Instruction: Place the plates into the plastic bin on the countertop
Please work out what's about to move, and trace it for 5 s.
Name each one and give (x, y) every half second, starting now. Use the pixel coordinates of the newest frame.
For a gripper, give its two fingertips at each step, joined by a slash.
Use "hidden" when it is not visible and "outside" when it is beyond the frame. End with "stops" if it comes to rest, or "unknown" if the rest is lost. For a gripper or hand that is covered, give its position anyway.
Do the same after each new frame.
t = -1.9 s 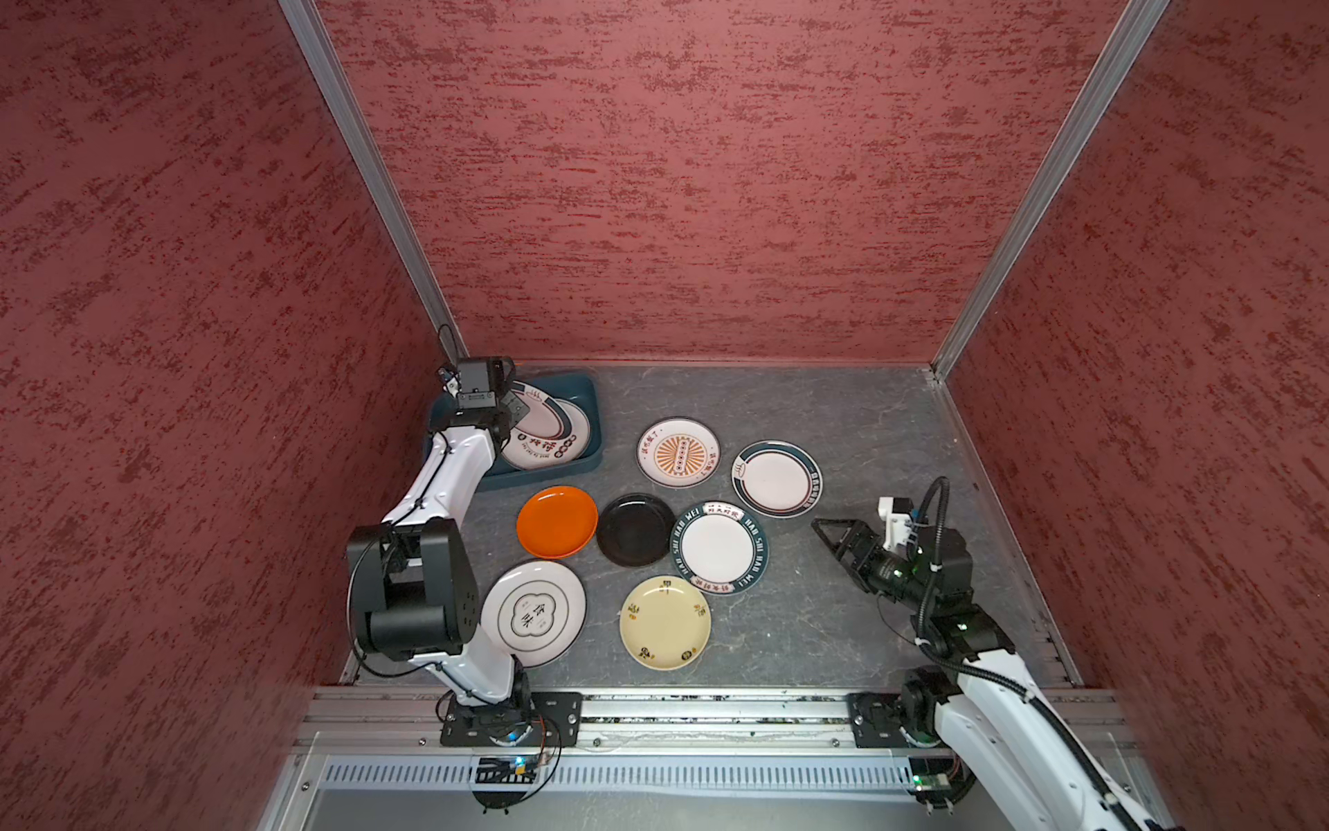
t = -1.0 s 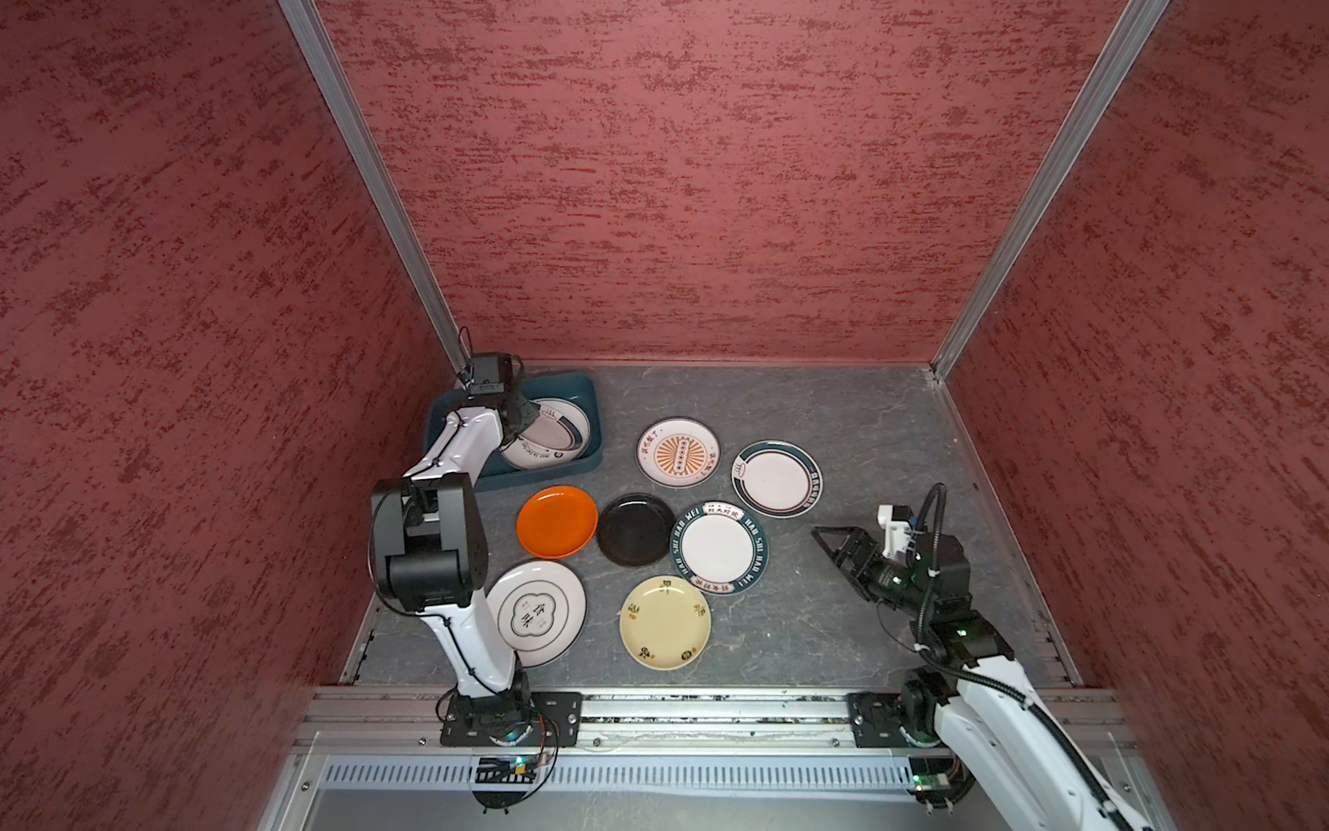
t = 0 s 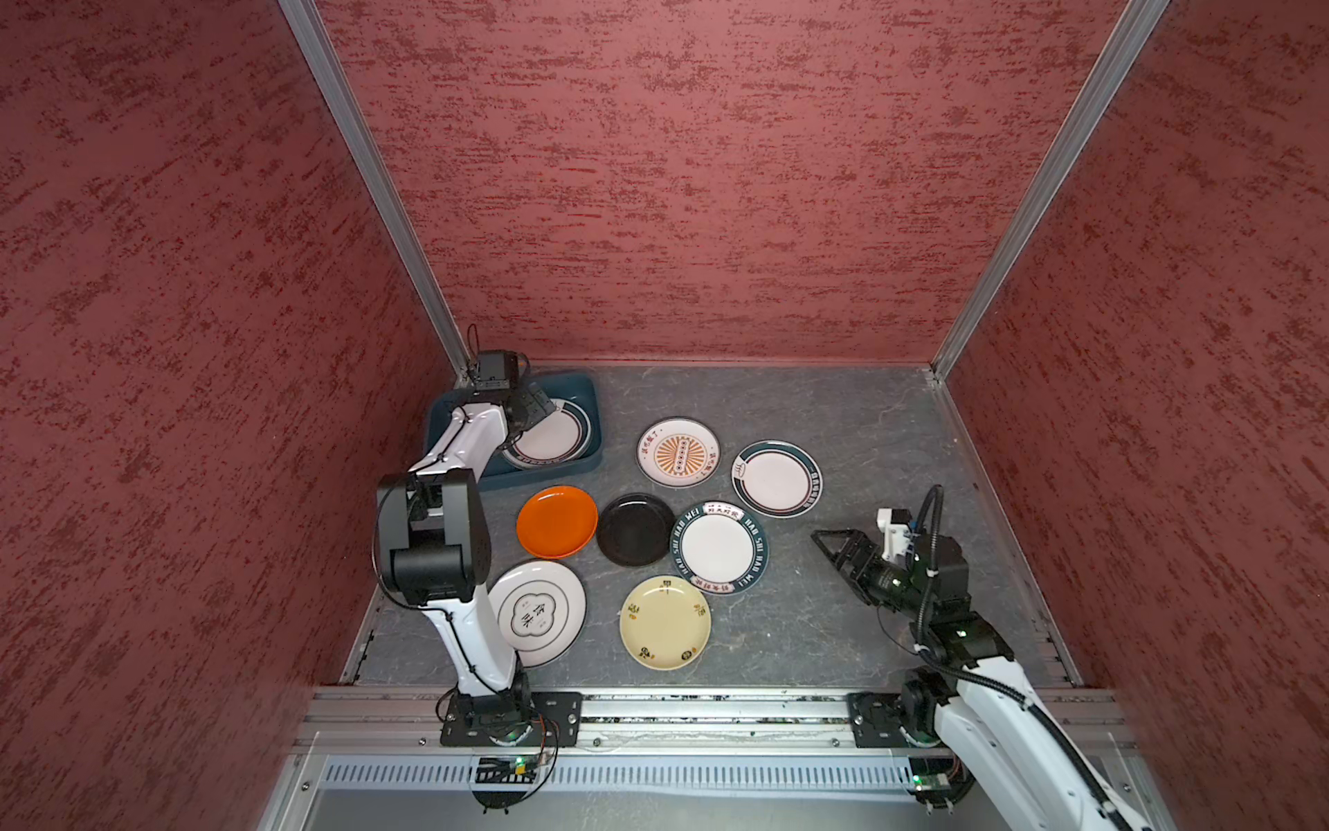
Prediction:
white plate with striped dark rim: (777, 478) (777, 478) (777, 478) (777, 478) (777, 478) (777, 478) (776, 478) (775, 478) (785, 469) (799, 457) (802, 453)
robot's left gripper: (502, 434)/(541, 406) (508, 427)/(549, 398) (548, 466)/(589, 439) (600, 488)/(637, 466) (607, 493)/(643, 470) (614, 494)/(650, 470) (615, 494)/(652, 470) (614, 495)/(651, 472) (614, 495)/(651, 472) (617, 497)/(654, 474) (634, 498)/(670, 478)
robot's right gripper: (813, 535)/(832, 560) (811, 538)/(831, 563) (804, 532)/(828, 556) (797, 507)/(824, 530) (795, 498)/(819, 519) (795, 496)/(811, 510) (805, 500)/(809, 504) (811, 495)/(812, 497) (821, 498)/(822, 499) (836, 489)/(837, 490) (841, 479)/(841, 480)

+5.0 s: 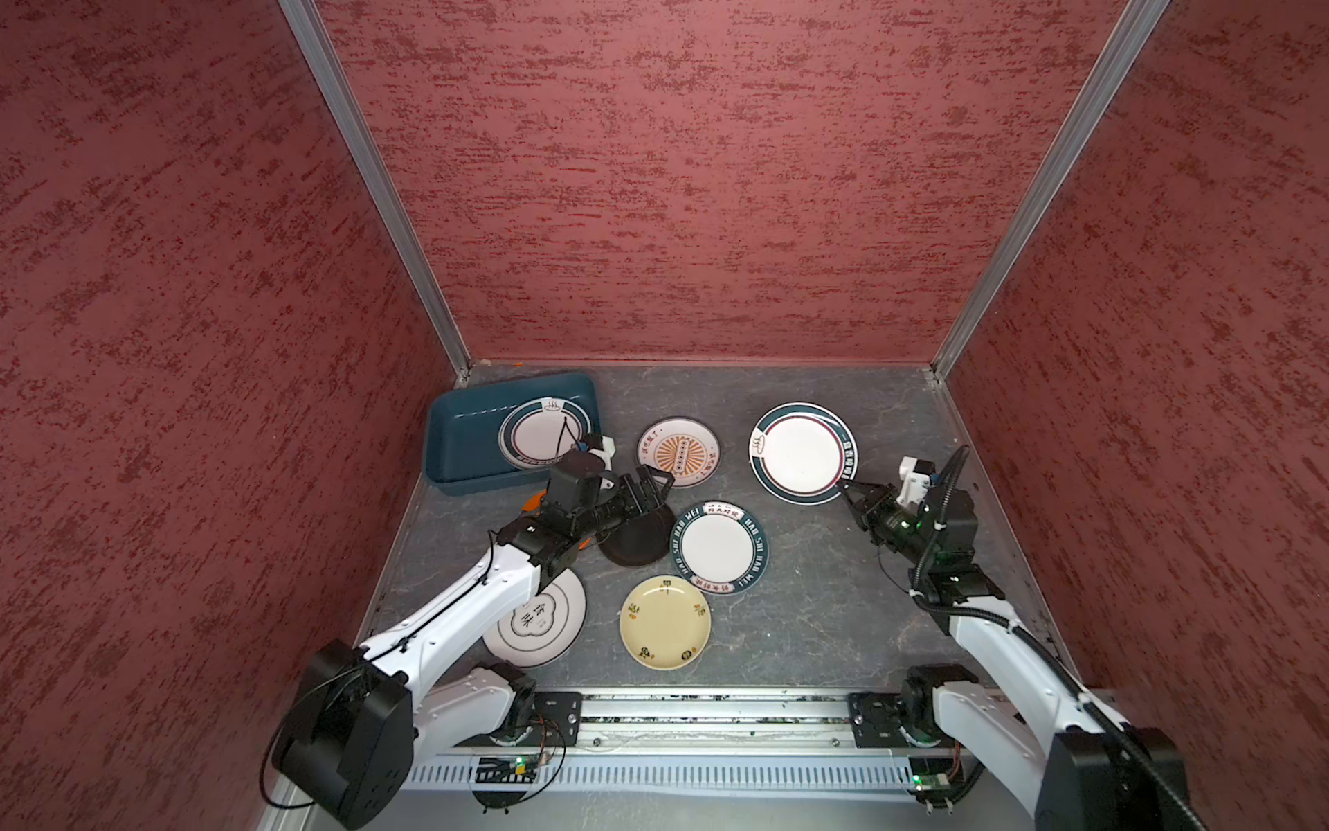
white plate with striped dark rim: (802, 453) (790, 461) (775, 456) (755, 457) (735, 461) (733, 464) (730, 468) (725, 468) (716, 464) (679, 448) (634, 430)
robot's left gripper: (637, 498)/(673, 478) (667, 494)/(701, 479) (683, 490)/(716, 476) (691, 485)/(724, 471) (697, 482)/(716, 473) (700, 479)/(705, 477) (698, 479)/(700, 478) (696, 483)/(698, 482) (686, 479)/(688, 478) (666, 465)/(668, 464) (623, 448)/(625, 446)
robot's right gripper: (839, 481)/(840, 482) (826, 486)/(826, 487) (816, 481)/(816, 482) (784, 485)/(785, 486) (774, 482)/(774, 483) (771, 485)/(771, 486) (767, 475)/(771, 489) (766, 469)/(772, 492) (767, 470)/(774, 492) stops

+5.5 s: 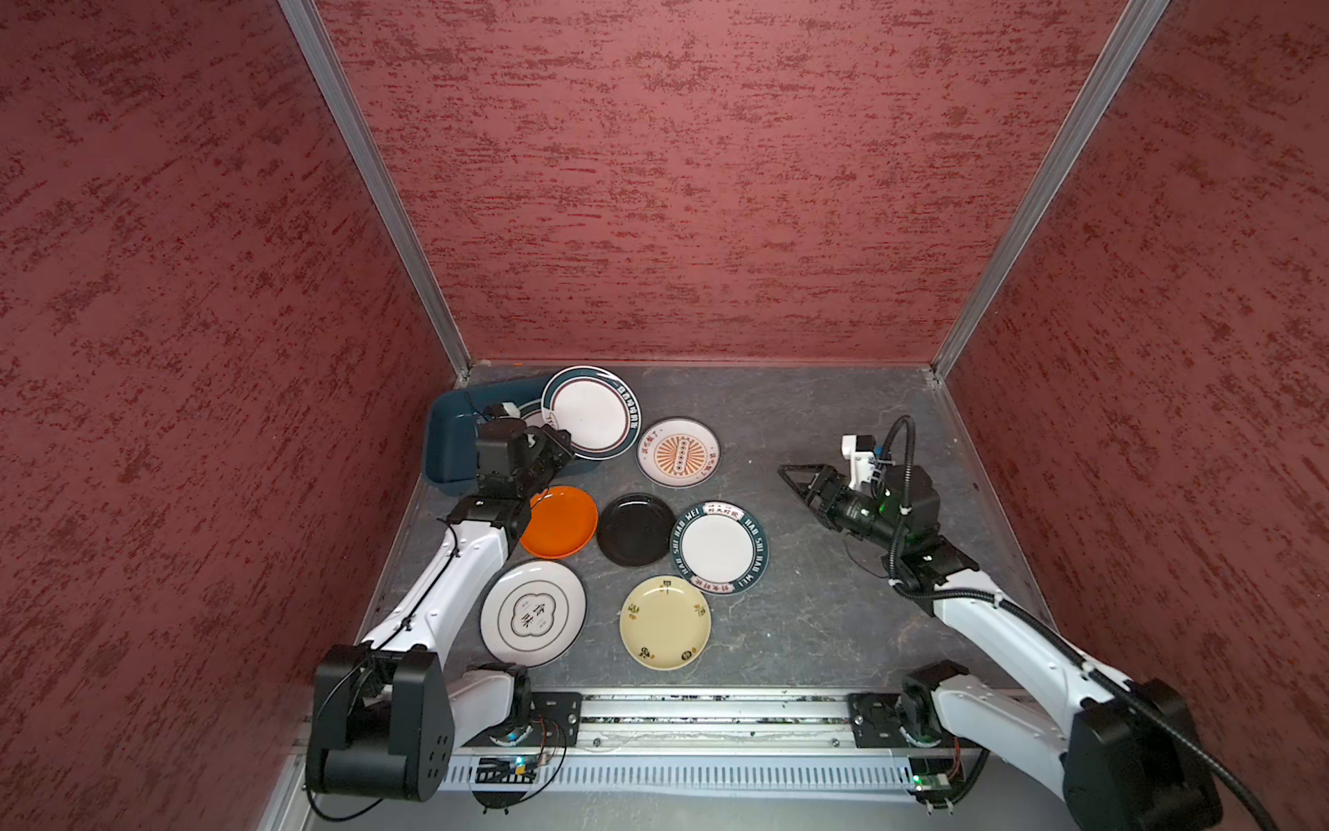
white plate with striped dark rim: (590, 411) (542, 420) (533, 425) (537, 428) (542, 428) stops
robot's left gripper: (566, 435)/(567, 433) (520, 451)/(522, 448) (513, 440)/(515, 438) (519, 442)/(521, 439) (512, 449)/(527, 432) (510, 447)/(540, 416) (520, 435)/(558, 405) (543, 480)/(584, 454) (556, 494)/(593, 467) (564, 495)/(598, 467) (567, 498)/(601, 470)
robot's right gripper: (780, 469)/(793, 485) (789, 477)/(805, 492) (790, 486)/(807, 501) (793, 489)/(811, 504) (792, 492)/(812, 508) (792, 499)/(814, 516) (789, 513)/(810, 530) (781, 535)/(798, 550) (775, 541)/(789, 556) (759, 541)/(771, 553) (756, 541)/(761, 547)

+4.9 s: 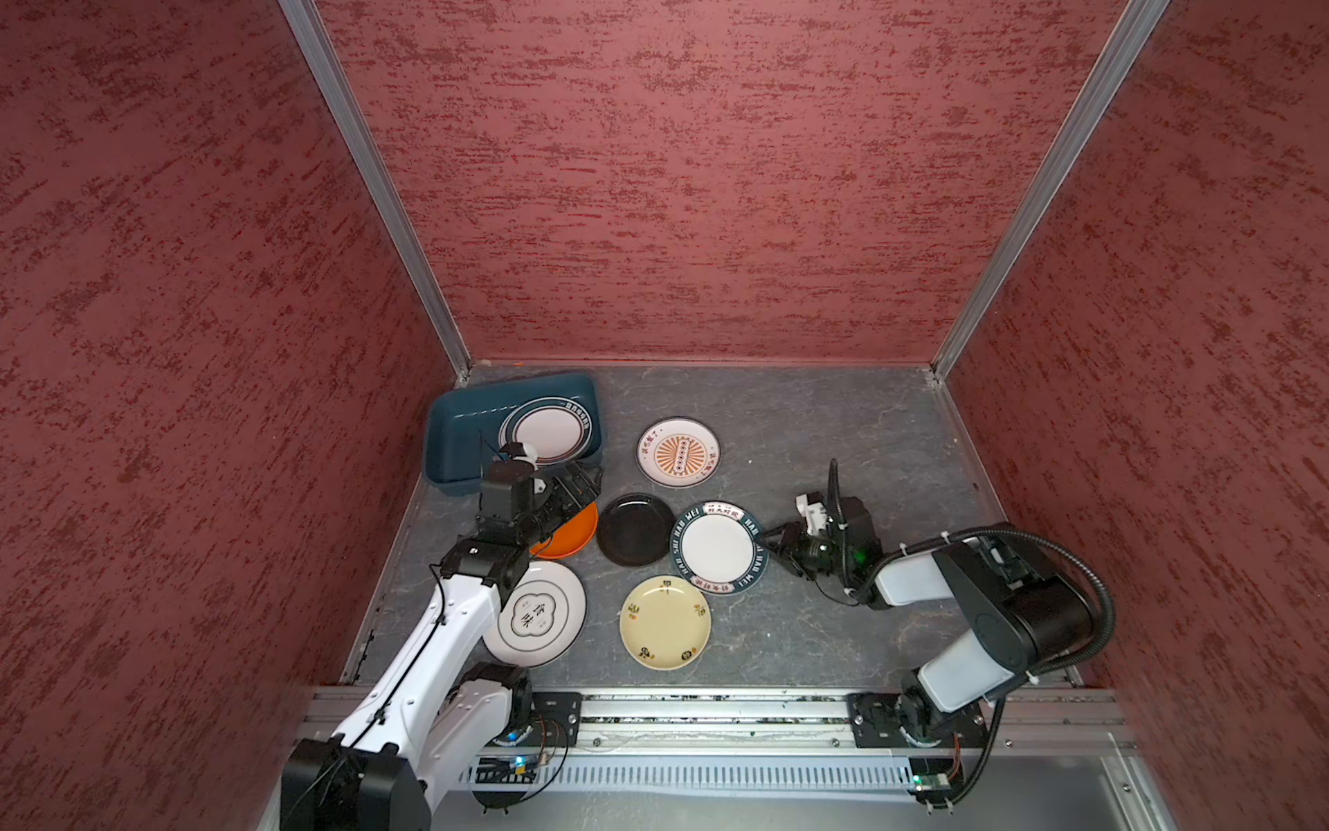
white plate with lettered green rim: (718, 546) (718, 544) (719, 540) (727, 540) (733, 536) (735, 511) (729, 497) (725, 492) (722, 486) (713, 473) (672, 447)
robot's left gripper: (567, 497)/(600, 468) (574, 503)/(608, 475) (584, 502)/(620, 475) (588, 500)/(624, 474) (594, 504)/(628, 477) (621, 499)/(653, 473) (659, 493)/(687, 470) (686, 482)/(689, 479) (684, 483)/(685, 482) (674, 474)/(675, 473) (641, 440)/(642, 438)
robot's right gripper: (755, 538)/(762, 547) (759, 546)/(760, 547) (760, 545)/(761, 546) (767, 543)/(768, 544) (774, 539)/(775, 540) (778, 516)/(779, 517) (771, 503)/(772, 504) (769, 499)/(769, 500) (759, 487)/(770, 503) (762, 496)/(784, 515) (790, 495)/(827, 508)

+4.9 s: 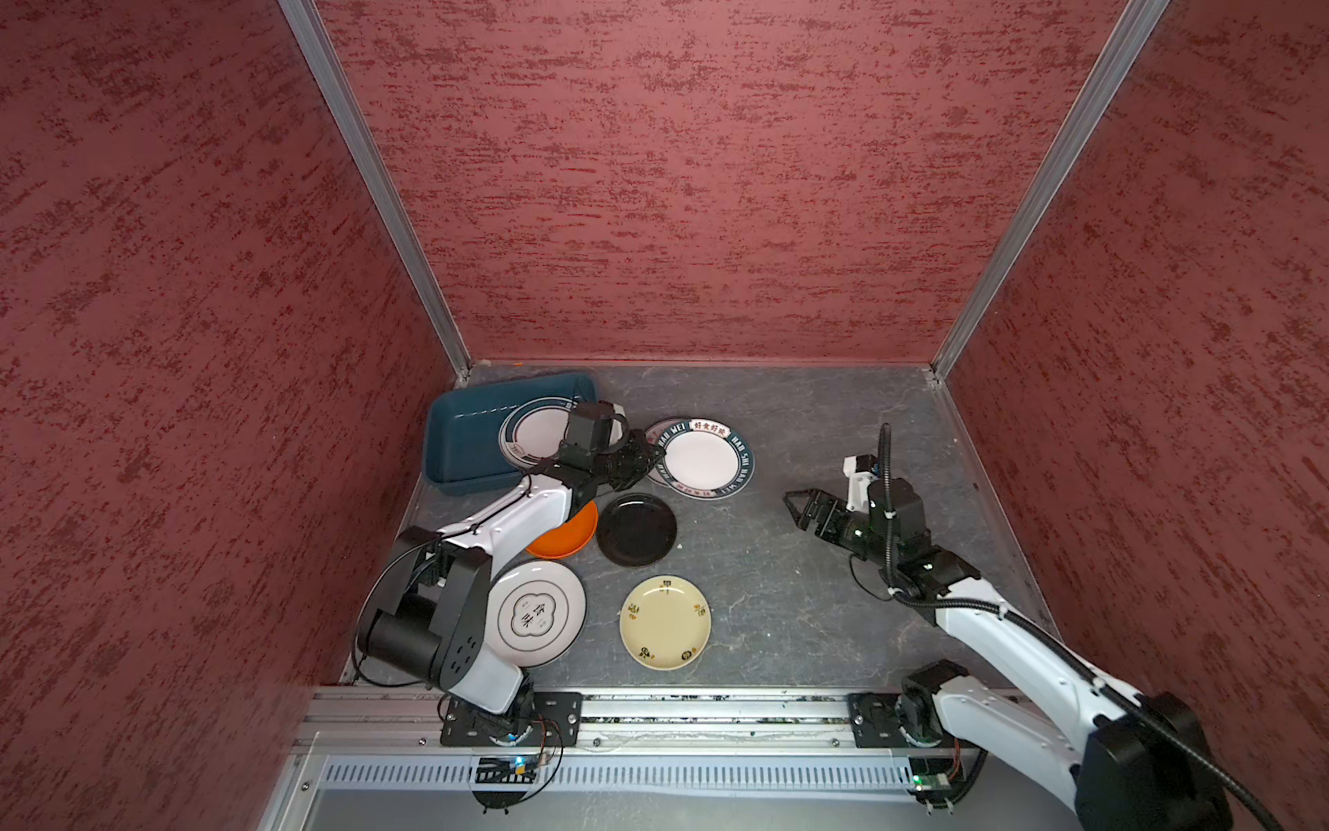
white plate with lettered green rim: (698, 457) (599, 418) (556, 417) (542, 425) stops
robot's left gripper: (662, 453)/(663, 452) (562, 417)/(564, 415) (502, 419)/(504, 418) (509, 429)/(511, 428) (508, 428)/(522, 416) (506, 448)/(531, 425) (493, 441)/(531, 410) (507, 473)/(547, 442) (543, 522)/(575, 492) (525, 566)/(563, 529) (531, 569)/(563, 530)
robot's right gripper: (785, 497)/(819, 512) (798, 496)/(838, 505) (804, 500)/(846, 508) (805, 500)/(847, 509) (807, 502)/(848, 513) (807, 503)/(848, 513) (807, 504)/(847, 515) (777, 509)/(807, 525) (760, 484)/(784, 503) (756, 468)/(780, 484) (737, 486)/(761, 500)

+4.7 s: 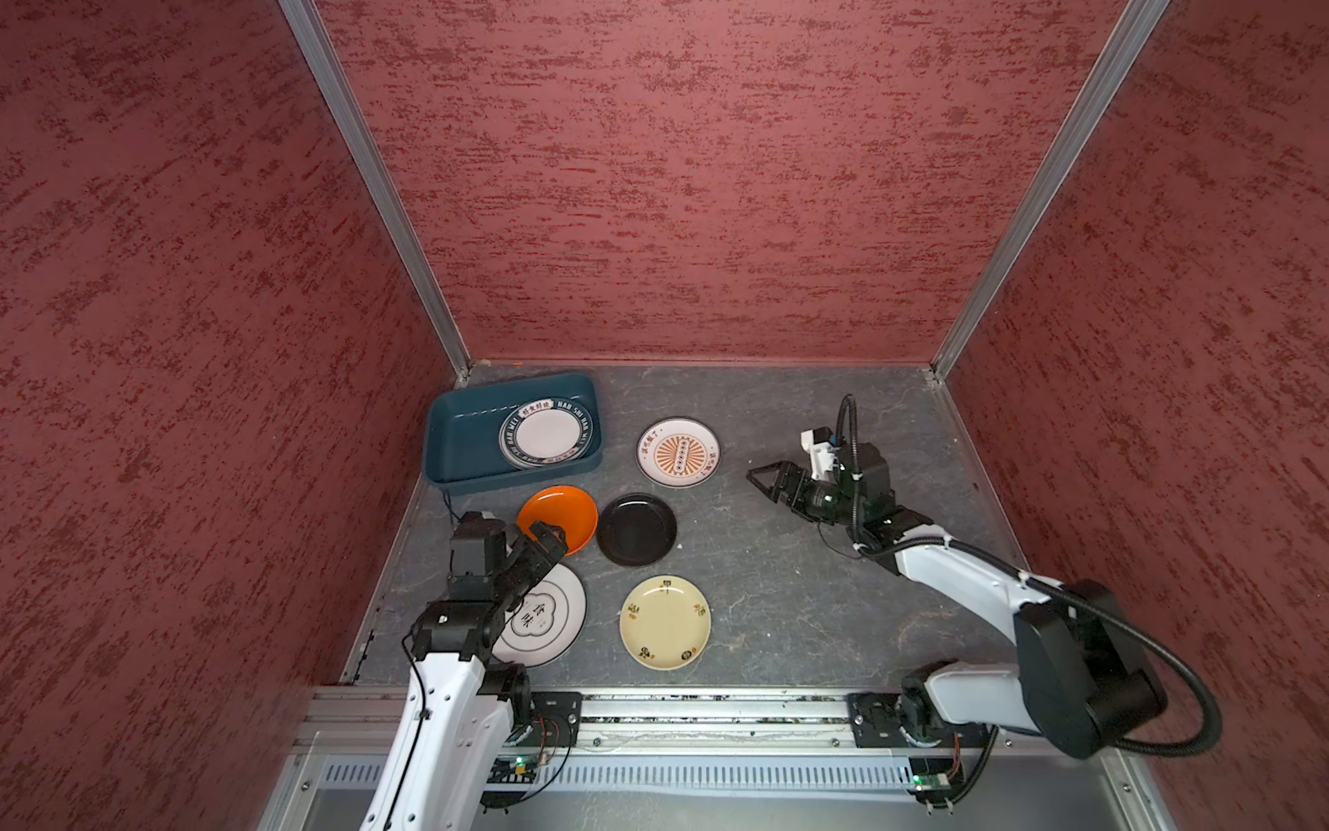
white plate with orange sunburst: (677, 451) (677, 451) (677, 451) (677, 451) (677, 451) (678, 452) (690, 457) (715, 468) (727, 484) (737, 498) (735, 497)
robot's left gripper: (527, 570)/(562, 532) (540, 565)/(571, 528) (552, 552)/(580, 519) (557, 551)/(584, 520) (556, 554)/(584, 522) (555, 553)/(584, 521) (556, 550)/(585, 518) (587, 528)/(614, 500) (658, 494)/(678, 479) (685, 492)/(698, 484) (705, 498)/(708, 497)
robot's right gripper: (748, 474)/(771, 489) (728, 470)/(747, 483) (718, 459)/(733, 471) (717, 456)/(728, 466) (715, 451)/(723, 459) (717, 453)/(720, 456) (730, 461)/(730, 462) (756, 473)/(757, 473) (772, 493)/(772, 494) (782, 504)/(782, 505) (779, 503)/(780, 504)

